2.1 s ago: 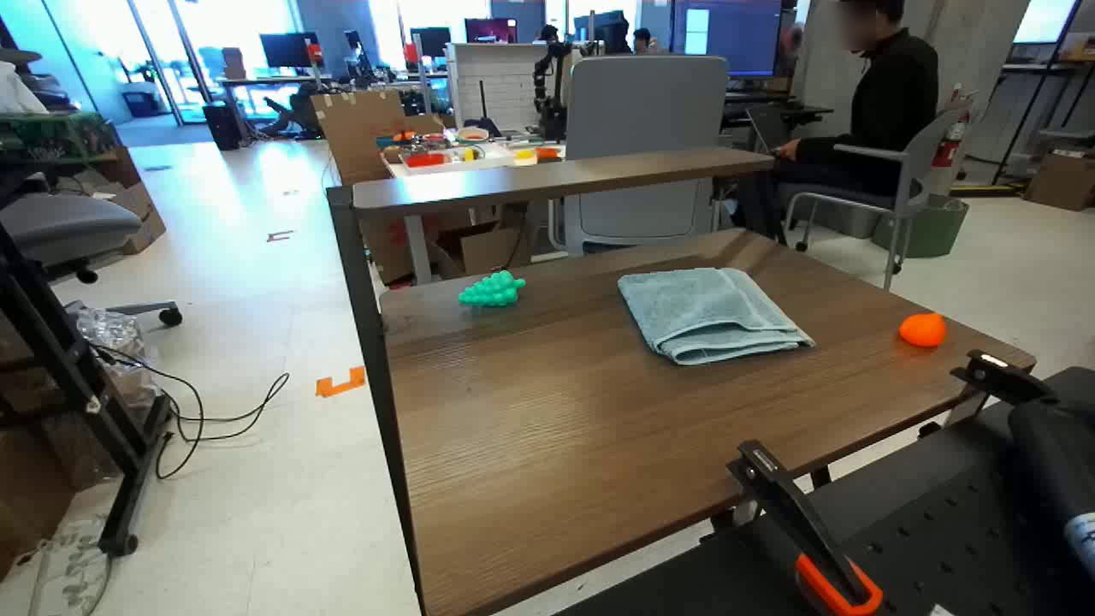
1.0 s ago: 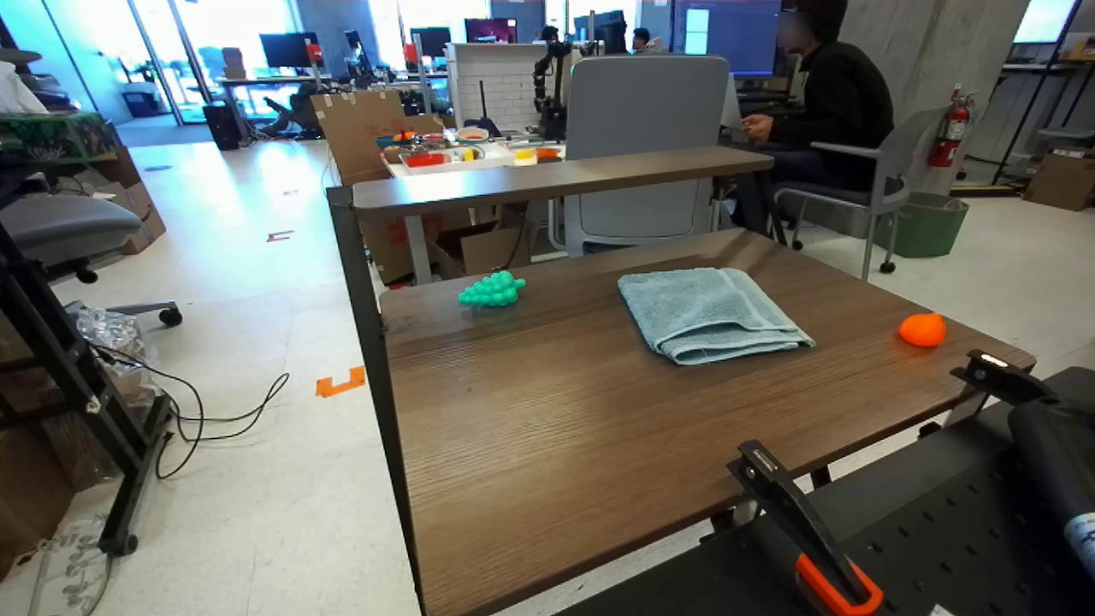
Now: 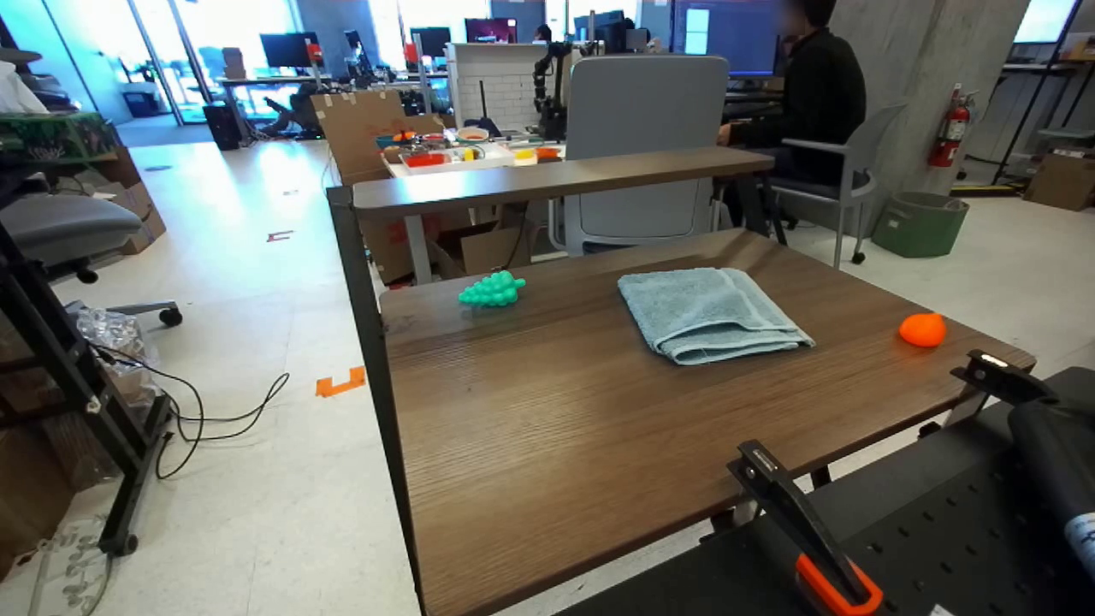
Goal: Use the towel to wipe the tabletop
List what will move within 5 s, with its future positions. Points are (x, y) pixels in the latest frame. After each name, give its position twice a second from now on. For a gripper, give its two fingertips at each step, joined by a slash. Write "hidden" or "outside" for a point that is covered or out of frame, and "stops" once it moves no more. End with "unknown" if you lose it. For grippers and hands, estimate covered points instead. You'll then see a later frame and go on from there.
gripper: outside outside (793, 63)/(708, 41) (789, 82)/(706, 61) (763, 201)/(680, 191) (786, 278)/(706, 283) (792, 292)/(713, 300) (762, 293)/(688, 290) (753, 331)/(683, 324) (744, 326)/(675, 319) (754, 311)/(692, 304)

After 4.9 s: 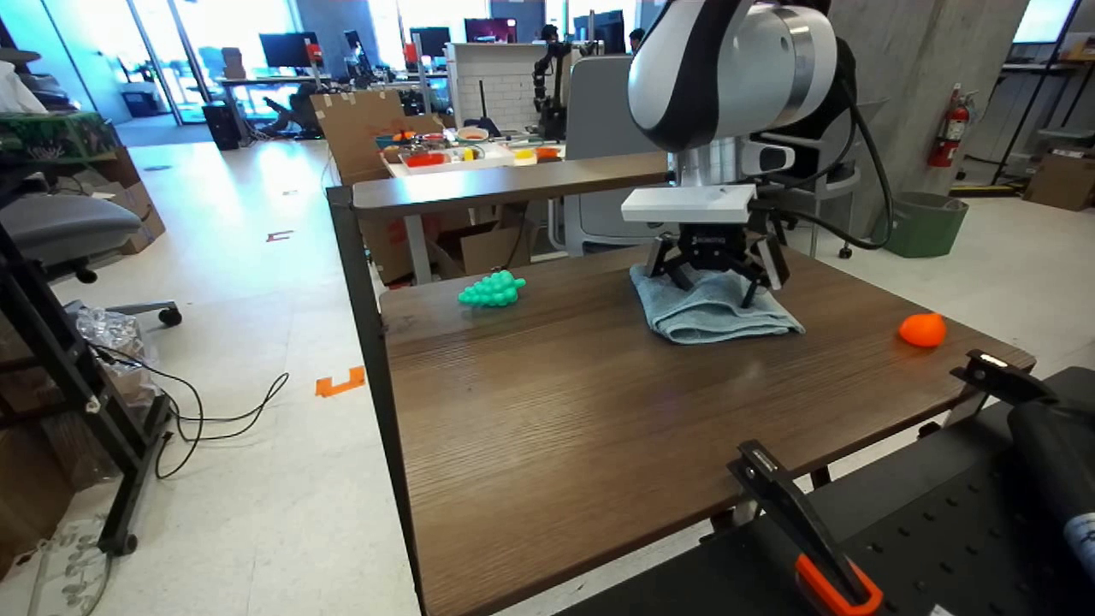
light blue folded towel: (712, 303) (736, 277) (731, 271) (757, 271) (788, 272) (793, 271) (702, 268) (641, 272) (630, 282) (688, 315) (766, 357)
gripper: (750, 315)/(686, 308) (769, 288)/(718, 280) (763, 287)/(714, 276) (778, 278)/(739, 261) (856, 275)/(806, 267) (831, 278)/(776, 269) (723, 285)/(678, 266) (669, 296)/(624, 273) (654, 305)/(606, 284) (737, 324)/(670, 317) (836, 355)/(750, 369)

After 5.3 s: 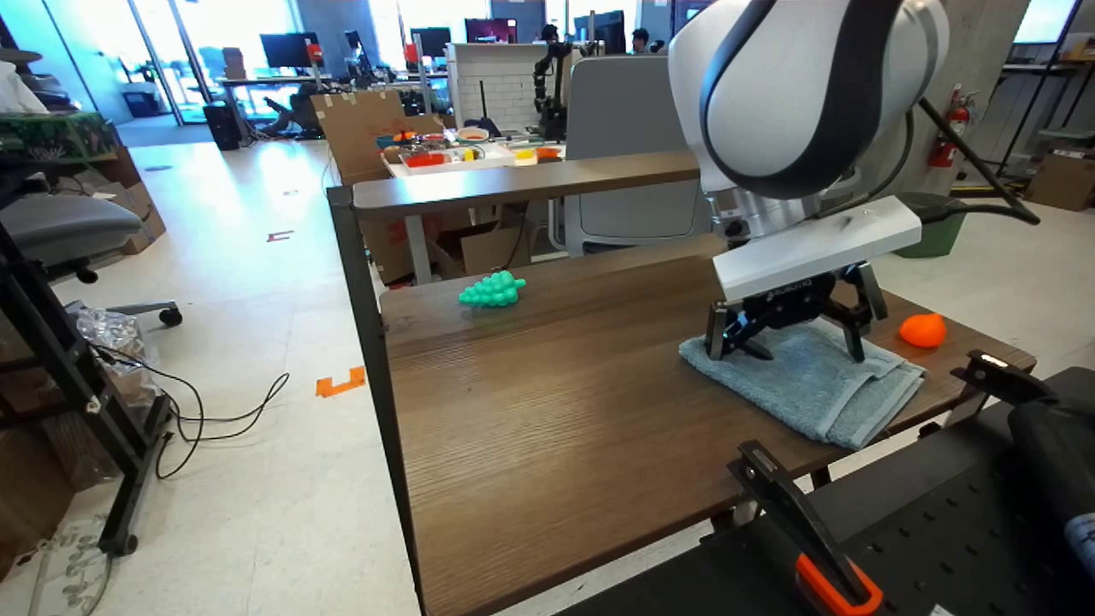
light blue folded towel: (808, 380) (795, 390) (775, 385) (720, 391) (653, 433) (582, 467) (524, 447) (504, 396) (565, 358) (609, 336) (614, 329)
gripper: (853, 356)/(766, 380) (835, 369)/(751, 396) (821, 367)/(736, 387) (757, 389)/(674, 397) (709, 434)/(624, 460) (631, 465)/(539, 500) (585, 439)/(491, 455) (557, 402)/(472, 398) (614, 372)/(538, 358) (671, 345)/(603, 326) (652, 351)/(582, 333)

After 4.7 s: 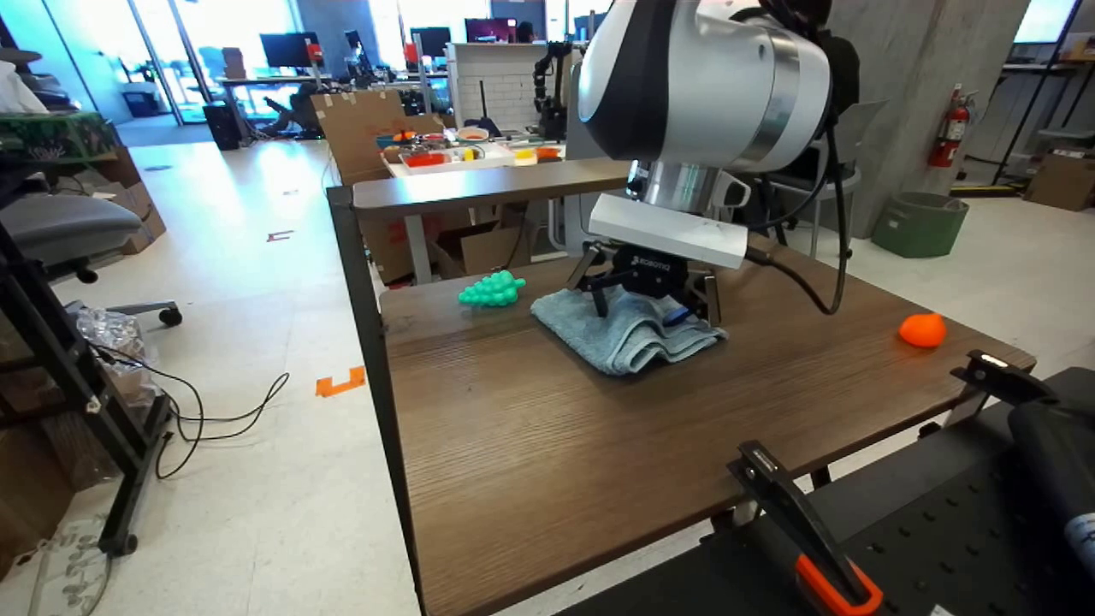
light blue folded towel: (624, 329) (609, 328) (596, 324) (607, 315) (627, 305) (644, 296) (656, 288) (684, 274) stops
gripper: (667, 346)/(598, 328) (645, 350)/(575, 333) (635, 344)/(568, 325) (647, 336)/(582, 317) (675, 319)/(617, 293) (679, 320)/(622, 292) (694, 304)/(638, 278) (772, 257)/(727, 234) (762, 258)/(726, 235) (746, 268)/(701, 244) (751, 224)/(698, 195)

